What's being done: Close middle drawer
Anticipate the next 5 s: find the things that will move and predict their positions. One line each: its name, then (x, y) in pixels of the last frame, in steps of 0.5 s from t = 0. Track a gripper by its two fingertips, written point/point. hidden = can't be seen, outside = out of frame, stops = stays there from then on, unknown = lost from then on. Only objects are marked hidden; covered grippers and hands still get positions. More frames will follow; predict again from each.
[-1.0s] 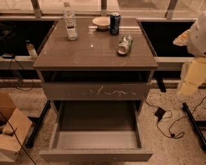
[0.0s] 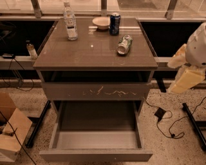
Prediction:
gray middle drawer: (97, 128) (97, 128) (97, 128) (97, 128) (97, 128) (97, 128) (97, 128) (97, 127) (97, 124) (97, 119) (97, 113)
gripper with yellowish fingers: (168, 65)/(169, 91) (159, 93)/(159, 101) (150, 115)/(150, 121) (150, 117)/(150, 123) (146, 126)/(145, 131) (139, 138)/(139, 143) (133, 150)/(133, 155) (131, 158)/(130, 161) (131, 164)/(131, 164) (129, 158)/(130, 160) (128, 153)/(128, 156)

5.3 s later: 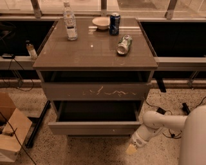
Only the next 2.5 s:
gray middle drawer: (97, 109) (97, 107) (97, 105) (97, 103) (97, 101) (97, 100)
gripper with yellowish fingers: (127, 149)/(127, 153) (126, 145)/(126, 149) (124, 141)/(124, 144) (123, 135)/(123, 140) (124, 125)/(121, 136) (124, 115)/(119, 132)

